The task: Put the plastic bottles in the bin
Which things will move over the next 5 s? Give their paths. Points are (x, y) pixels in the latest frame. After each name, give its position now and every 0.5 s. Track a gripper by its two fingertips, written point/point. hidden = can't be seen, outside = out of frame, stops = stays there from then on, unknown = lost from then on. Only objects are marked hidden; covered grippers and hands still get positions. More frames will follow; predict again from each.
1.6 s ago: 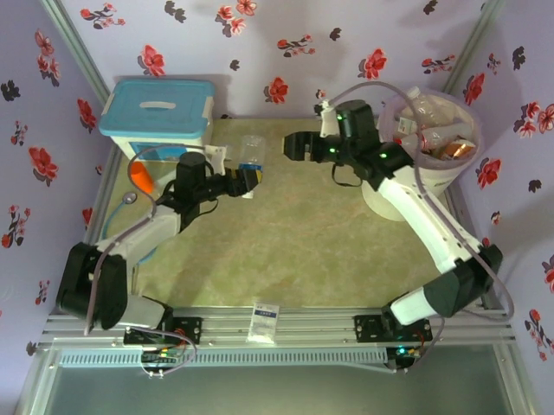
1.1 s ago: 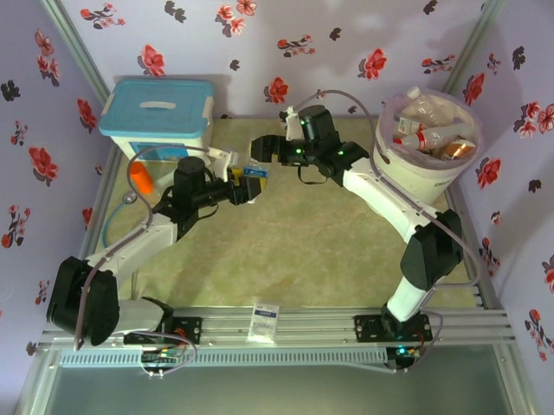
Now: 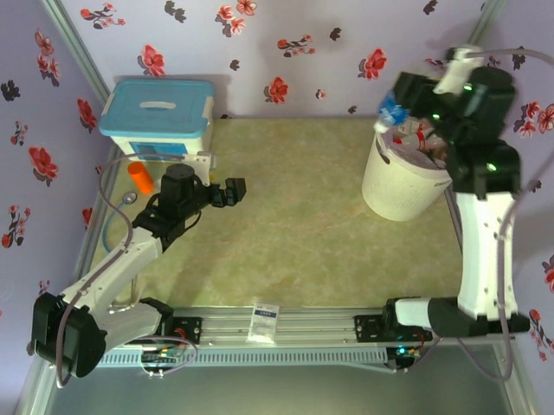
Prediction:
clear bottle with blue label: (398, 103) hidden hidden (434, 141) stops
clear square bottle with white cap: hidden hidden (180, 176) (180, 176) (180, 176) (180, 176) (180, 176) (184, 177) (189, 179) (193, 179) (194, 178)
robot's left gripper: (214, 176)/(242, 179) (202, 189)/(231, 189) (178, 179)/(210, 181) (168, 179)/(198, 184) (162, 178)/(192, 182) (163, 184)/(192, 188) (163, 185)/(192, 188) (163, 178)/(192, 183) (164, 176)/(193, 181) (184, 180)/(213, 187) (168, 184)/(196, 189)
robot's right gripper: (401, 76)/(423, 80) (434, 89)/(459, 91) (425, 104)/(448, 103) (414, 122)/(444, 120) (417, 111)/(450, 113) (429, 123)/(447, 126) (429, 108)/(456, 113) (419, 107)/(446, 113) stops

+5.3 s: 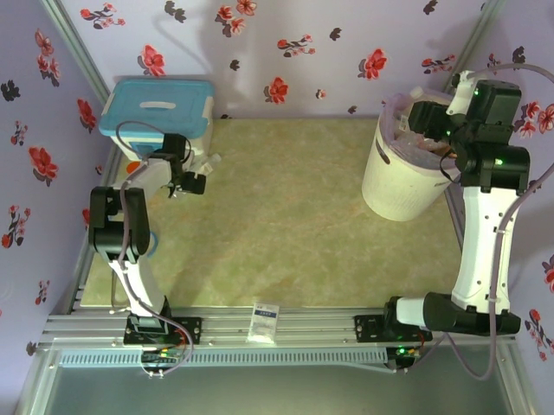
clear square bottle with white cap: (195, 176) (196, 178) (215, 169) (235, 158) (248, 153) (260, 152) (263, 151) (291, 129) (386, 73) hidden hidden
robot's left gripper: (169, 183)/(197, 187) (176, 189)/(196, 192) (191, 189)/(207, 192) (234, 179)/(247, 181) (251, 173)/(263, 176) (254, 176)/(266, 179) (255, 175)/(266, 179) (240, 172)/(261, 178) (230, 180)/(251, 185) (231, 183)/(252, 186) (226, 185)/(247, 188)
robot's right gripper: (419, 109)/(447, 114) (418, 108)/(445, 113) (386, 112)/(412, 114) (297, 138)/(323, 136) (263, 140)/(289, 141) (254, 138)/(277, 139) (256, 136)/(272, 137) (272, 113)/(288, 113) (416, 39)/(442, 41) (430, 60)/(456, 53) (420, 92)/(439, 80)

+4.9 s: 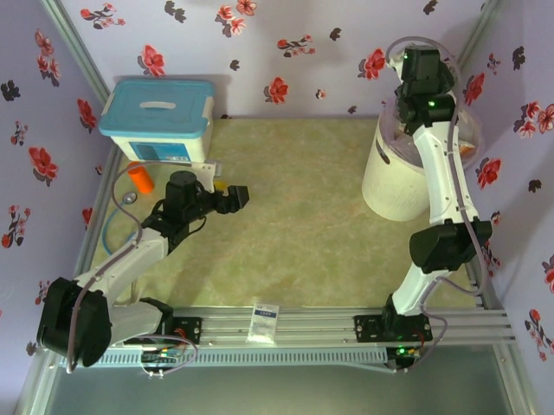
clear bottle with blue label: hidden hidden hidden hidden hidden hidden (437, 144) (437, 144) (439, 142) (447, 137) (458, 132)
clear square bottle with white cap: hidden (436, 111) (437, 110) (437, 112) (436, 112) (436, 112) (435, 112) (435, 112) (438, 111) (445, 108) (453, 105)
white bin with purple liner: (419, 156) (422, 156) (422, 156) (422, 156) (422, 156) (422, 156) (422, 156) (422, 156) (424, 155) (430, 151) (439, 147)
robot's left gripper: (226, 185)/(247, 188) (223, 184)/(244, 187) (223, 184)/(244, 187) (221, 185)/(243, 188) (221, 185)/(243, 188) (221, 185)/(242, 188) (226, 183)/(246, 183) (158, 191)/(191, 186) (131, 211)/(162, 201) (136, 202)/(166, 194) (141, 195)/(171, 188)
robot's right gripper: (421, 88)/(440, 76) (427, 89)/(448, 79) (431, 75)/(453, 65) (420, 82)/(441, 73) (422, 81)/(456, 72) (423, 80)/(455, 74) (395, 109)/(421, 108) (326, 188)/(359, 175) (343, 197)/(374, 190) (353, 196)/(383, 192) (365, 189)/(396, 190)

